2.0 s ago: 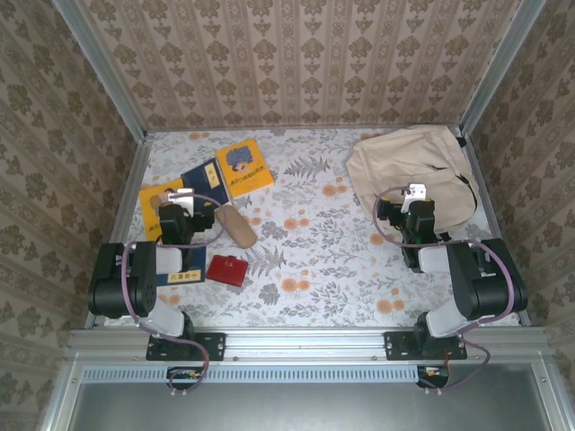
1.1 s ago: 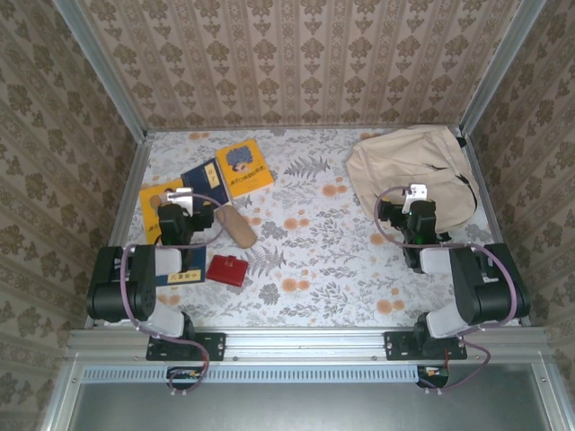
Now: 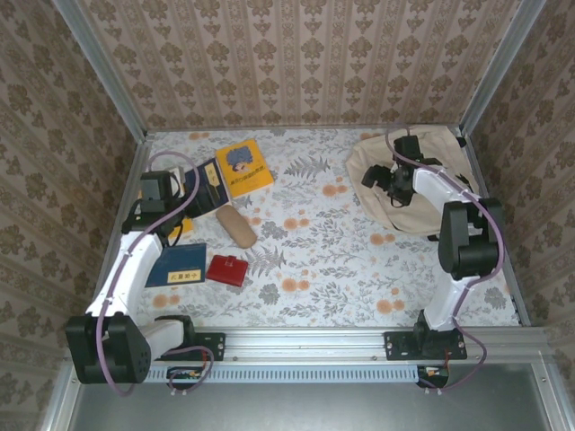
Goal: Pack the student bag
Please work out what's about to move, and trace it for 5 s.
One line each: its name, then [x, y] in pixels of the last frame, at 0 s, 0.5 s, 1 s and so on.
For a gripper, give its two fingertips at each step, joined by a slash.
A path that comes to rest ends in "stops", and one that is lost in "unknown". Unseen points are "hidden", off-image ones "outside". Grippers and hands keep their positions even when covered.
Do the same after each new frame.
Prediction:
beige backpack: [412, 180] [402, 186] [358, 218] [354, 223] [347, 219] [338, 215] [329, 211] [324, 213] stops
robot's left gripper: [182, 204]/[211, 194] [200, 208]/[228, 199] [232, 211]/[259, 205] [297, 225]/[313, 224] [311, 242]/[324, 241] [283, 212]/[298, 211] [310, 212]/[324, 212] [332, 235]/[343, 235] [349, 241]/[357, 242] [356, 243]/[360, 244] [356, 241]/[356, 241]
robot's right gripper: [369, 184]/[393, 196] [345, 200]/[370, 210] [296, 221]/[319, 234] [378, 195]/[401, 211] [385, 205]/[407, 222] [384, 222]/[402, 234] [372, 237]/[380, 242] [364, 241]/[374, 247] [373, 238]/[382, 245] [374, 239]/[383, 247] [372, 243]/[381, 251]

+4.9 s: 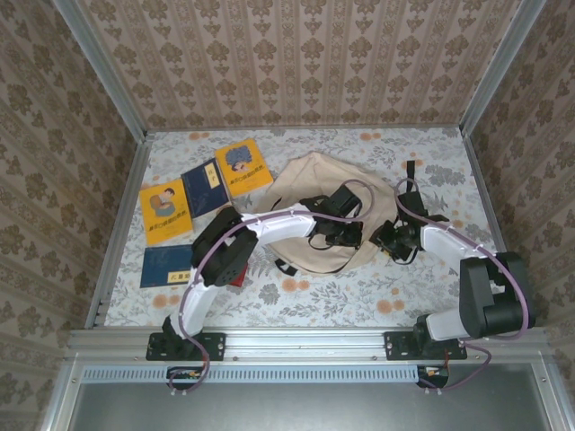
beige backpack: [324, 213] [324, 213] [325, 213] [326, 212] [328, 211] [330, 210] [331, 209] [332, 209] [333, 208] [336, 203] [338, 201]
robot's left gripper: [357, 243]/[357, 243] [352, 236]/[352, 236] [345, 239]/[345, 239] [341, 239]/[341, 239] [326, 246]/[326, 246] [308, 246]/[308, 246] [310, 246]/[310, 246] [310, 247]/[310, 247] [310, 246]/[310, 246] [293, 240]/[293, 240] [282, 229]/[282, 229]
robot's right gripper: [374, 242]/[382, 249] [366, 236]/[378, 247] [368, 241]/[371, 244] [369, 241]/[370, 242] [372, 238]/[373, 239] [375, 237]/[375, 237] [377, 229]/[391, 243] [353, 248]/[361, 259] [353, 249]/[356, 252] [368, 237]/[369, 238] [369, 224]/[382, 234]

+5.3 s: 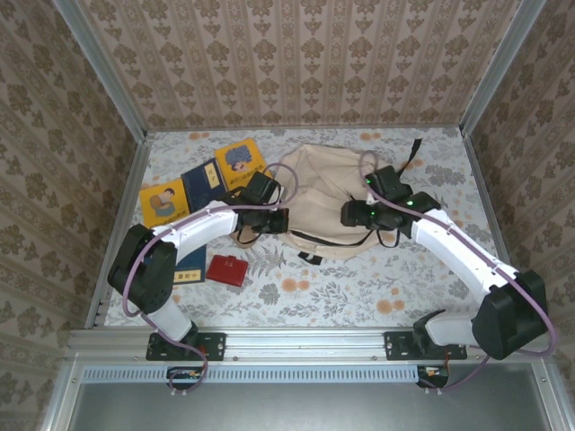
robot's left gripper: [284, 226]/[284, 226] [283, 218]/[283, 218] [283, 215]/[283, 215] [280, 215]/[280, 215] [281, 215]/[281, 215] [269, 208]/[269, 208] [266, 202]/[266, 202] [282, 203]/[282, 203] stops
robot's right gripper: [346, 217]/[370, 219] [312, 238]/[329, 220] [312, 233]/[319, 222] [311, 226]/[321, 211] [312, 223]/[318, 213] [327, 221]/[329, 218] [336, 228]/[339, 225] [313, 230]/[322, 218] [301, 226]/[310, 214] [307, 220]/[315, 210] [306, 222]/[313, 213]

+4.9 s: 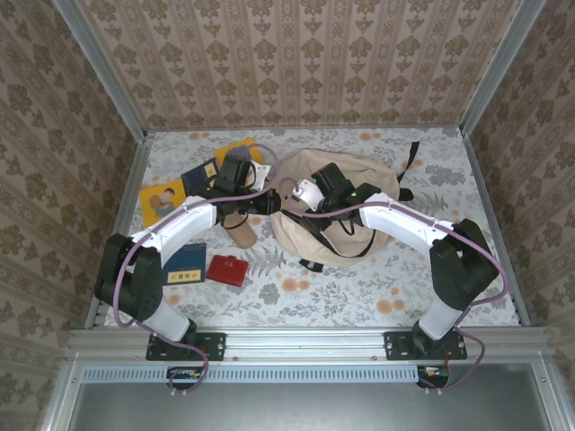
yellow book with cartoon man: [165, 211] [165, 211] [165, 211] [165, 211] [165, 211] [165, 211] [170, 211] [181, 210] [193, 209] [201, 213] [208, 218]
yellow book with curly-haired cartoon: [244, 168] [244, 168] [244, 168] [244, 168] [244, 168] [244, 168] [246, 166] [251, 162] [255, 158] stops
navy notebook with yellow label: [206, 188] [206, 188] [206, 188] [206, 188] [206, 188] [206, 188] [209, 186] [216, 182] [223, 179] stops
tan glasses case: [236, 226] [236, 226] [236, 226] [236, 226] [236, 226] [236, 226] [237, 226] [238, 226] [240, 225] [244, 228] [249, 232]
robot's left gripper: [281, 204]/[281, 204] [277, 202]/[277, 202] [283, 198]/[283, 198] [287, 199]/[287, 199] [264, 178]/[278, 176] [217, 214]/[235, 206] [167, 221]/[187, 204] [163, 219]/[180, 203] [195, 215]/[211, 203] [217, 227]/[234, 218] [183, 235]/[197, 219]
robot's right gripper: [306, 220]/[314, 210] [308, 222]/[309, 220] [304, 241]/[304, 241] [306, 241]/[306, 241] [312, 234]/[312, 233] [333, 204]/[333, 204] [318, 213]/[341, 204] [301, 203]/[325, 202] [301, 203]/[324, 205] [299, 201]/[322, 204] [247, 204]/[267, 200]

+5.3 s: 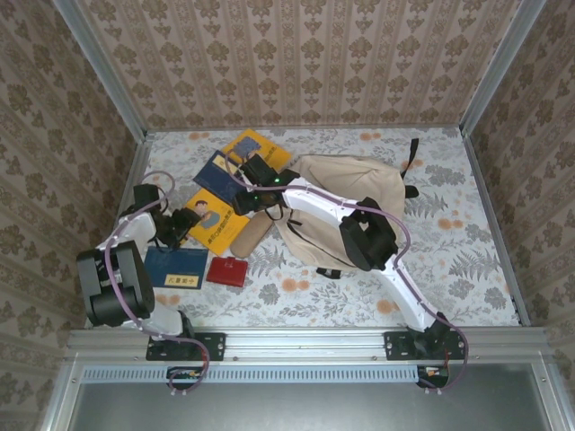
yellow book with cartoon man: [213, 221] [214, 221] [215, 221] [218, 221] [220, 221] [220, 221] [219, 221] [220, 211] [221, 208] [221, 204] [235, 196]
tan glasses case: [252, 234] [253, 237] [254, 239] [255, 243] stops
robot's left gripper: [187, 238]/[198, 223] [193, 239]/[200, 230] [197, 237]/[202, 230] [203, 239]/[211, 230] [205, 239]/[212, 230] [205, 240]/[212, 232] [204, 240]/[212, 231] [197, 233]/[210, 212] [205, 231]/[213, 207] [209, 218]/[212, 203] [196, 213]/[197, 210]
robot's right gripper: [239, 207]/[255, 202] [236, 211]/[247, 207] [242, 218]/[246, 216] [248, 233]/[258, 229] [247, 225]/[255, 223] [245, 222]/[250, 221] [242, 220]/[243, 220] [232, 201]/[233, 201] [234, 196]/[235, 197] [240, 194]/[241, 194] [253, 189]/[269, 195]

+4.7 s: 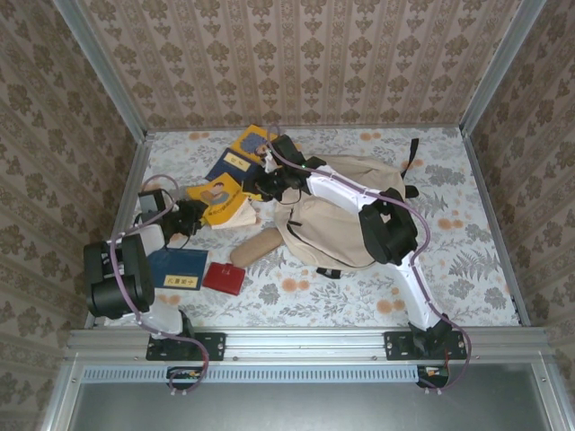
yellow book with cartoon man: [221, 201] [244, 193] [267, 185] [279, 173] [283, 164] [328, 181] [401, 211] [426, 221] [434, 231] [433, 233] [429, 232]
robot's left gripper: [208, 212]/[209, 208] [194, 203]/[196, 200] [244, 186]/[246, 184] [261, 173]/[262, 171] [260, 167]/[261, 164] [265, 194]/[281, 185] [312, 216]/[332, 224] [340, 246]/[358, 258] [349, 248]/[366, 262] [353, 252]/[358, 256] [357, 240]/[359, 241]
robot's right gripper: [243, 192]/[248, 195] [264, 190]/[283, 197] [273, 178]/[293, 187] [279, 164]/[287, 180] [293, 164]/[293, 169] [343, 179]/[346, 182] [416, 217]/[420, 220] [426, 225]/[430, 228] [439, 236]/[443, 240] [436, 237]/[440, 240] [431, 234]/[434, 237]

